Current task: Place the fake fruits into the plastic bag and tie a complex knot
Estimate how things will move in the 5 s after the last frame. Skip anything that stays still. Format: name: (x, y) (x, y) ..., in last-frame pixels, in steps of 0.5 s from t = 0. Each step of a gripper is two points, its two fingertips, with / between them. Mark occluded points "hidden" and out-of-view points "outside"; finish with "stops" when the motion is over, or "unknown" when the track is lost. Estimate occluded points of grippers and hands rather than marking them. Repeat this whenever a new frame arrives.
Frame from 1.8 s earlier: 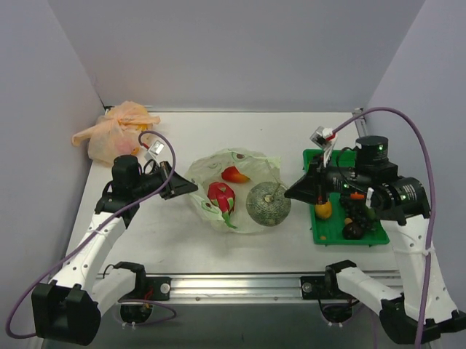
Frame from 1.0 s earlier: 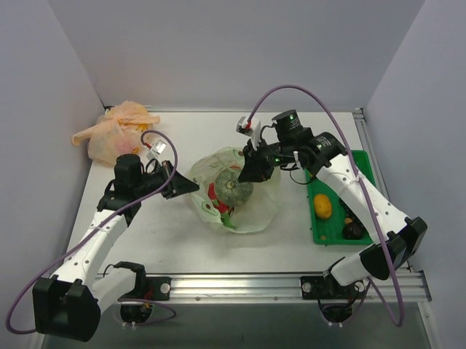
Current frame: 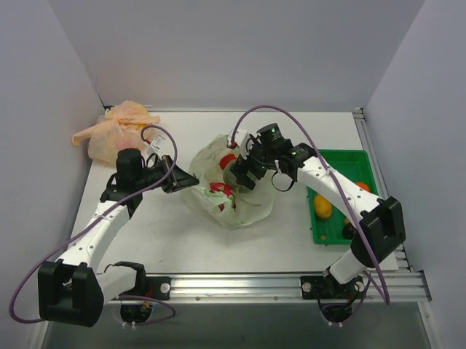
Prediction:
yellow starfruit: hidden (317, 167) (317, 168) (318, 168) (318, 165) (295, 155) (244, 185) (266, 210) stops
right gripper: (252, 188)/(233, 171) (306, 163)/(295, 152) (329, 163)/(311, 156) (328, 170)/(311, 161) (327, 170)/(310, 161) (300, 162)/(283, 153) (246, 196)/(226, 178) (253, 200)/(233, 182) (331, 192)/(320, 172) (370, 207)/(363, 188) (374, 211)/(363, 197)

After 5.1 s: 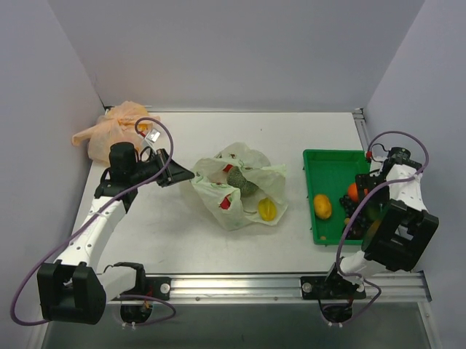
dark green avocado: (372, 209) (370, 207) (325, 181) (268, 199) (246, 191) (246, 193) (256, 201) stops
right gripper: (375, 212)/(363, 199) (374, 212)/(361, 200) (330, 189)/(317, 175) (272, 205)/(257, 189) (247, 200)/(227, 181) (244, 198)/(225, 176) (291, 211)/(276, 193) (347, 214)/(333, 204) (361, 217)/(349, 205) (358, 216)/(347, 204) (354, 213)/(347, 204)

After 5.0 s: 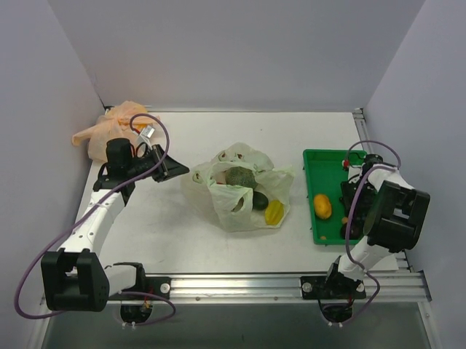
dark grape bunch: (356, 209) (363, 195) (317, 192) (273, 194) (243, 186) (232, 191) stops
left gripper: (189, 171)/(189, 169) (189, 171)/(189, 169) (189, 170)/(189, 168) (190, 168)/(189, 166) (184, 167)/(184, 164) (175, 163)/(175, 161) (163, 141)/(163, 138) (168, 154)/(156, 137) (180, 172)/(169, 151) (187, 182)/(178, 160) (192, 184)/(183, 160)
right gripper: (354, 213)/(347, 204) (363, 199)/(355, 191) (316, 197)/(308, 189) (269, 199)/(260, 187) (240, 189)/(229, 177) (226, 195)/(213, 181) (249, 210)/(231, 191) (286, 205)/(270, 184) (303, 182)/(291, 176) (301, 174)/(289, 164) (291, 176)/(284, 168)

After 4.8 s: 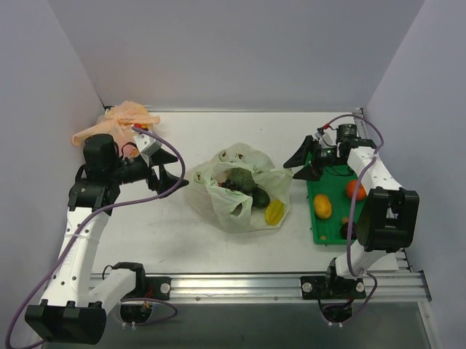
pale green plastic bag: (237, 189) (237, 189) (237, 189) (237, 189) (237, 189) (241, 176) (234, 175) (225, 189) (224, 198) stops
green netted melon: (242, 181) (242, 181) (242, 181) hidden hidden (239, 172) (233, 183) (227, 200) (227, 207) stops
red dragon fruit: (221, 197) (221, 197) hidden hidden hidden hidden (200, 212) (191, 215) (188, 212) stops
yellow starfruit: (275, 212) (275, 212) (275, 212) (275, 212) (275, 212) (268, 187) (269, 193) (263, 213) hidden hidden hidden
left gripper: (189, 182)/(179, 159) (199, 188)/(191, 162) (241, 214)/(234, 194) (259, 216)/(254, 199) (248, 215)/(247, 209) (226, 175)/(226, 173) (176, 132)/(176, 130) (160, 130)/(160, 128) (160, 153)/(160, 151) (159, 148)/(158, 146) (183, 150)/(176, 131)
right gripper: (293, 177)/(284, 167) (286, 174)/(285, 171) (285, 174)/(285, 172) (286, 174)/(286, 172) (286, 174)/(286, 172) (298, 158)/(298, 156) (313, 130)/(313, 127) (299, 159)/(299, 157) (294, 182)/(294, 180) (295, 174)/(295, 171) (295, 171)/(294, 169)

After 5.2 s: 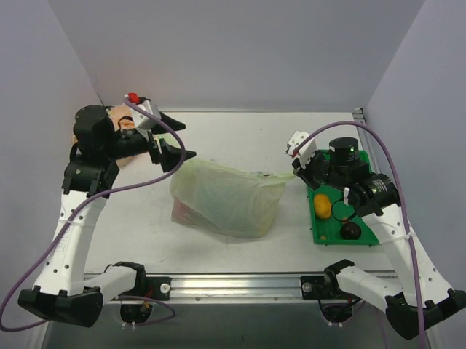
pale green plastic bag: (226, 197) (226, 198) (226, 200) (226, 205) stops
left gripper: (196, 154)/(186, 127) (232, 184)/(228, 153) (232, 186)/(232, 182) (228, 203)/(229, 200) stops
right gripper: (294, 173)/(293, 171) (296, 177)/(295, 174) (294, 179)/(293, 177) (286, 181)/(282, 177) (301, 193)/(284, 179) (306, 222)/(286, 207) (284, 218)/(266, 204) (270, 213)/(253, 200) (271, 207)/(260, 188) (254, 199)/(266, 170) (247, 191)/(255, 175)

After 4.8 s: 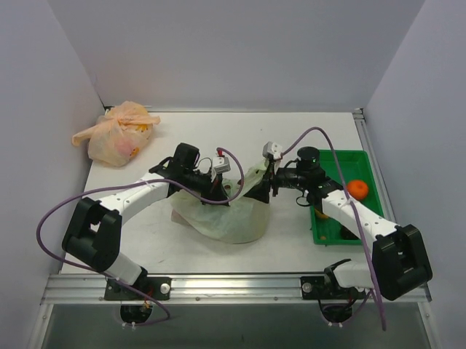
left gripper: (229, 205)/(229, 203) (223, 200)/(224, 198) (227, 203)/(222, 186) (237, 198)/(233, 186) (239, 194)/(238, 189) (238, 194)/(238, 192) (240, 196)/(240, 194) (242, 196)/(242, 194) (244, 196)/(244, 194) (224, 191)/(218, 181) (194, 182)/(179, 161)
right gripper: (245, 196)/(258, 171) (250, 185)/(252, 182) (250, 187)/(251, 184) (248, 188)/(249, 185) (244, 188)/(245, 185) (239, 180)/(240, 177) (240, 186)/(240, 183) stops

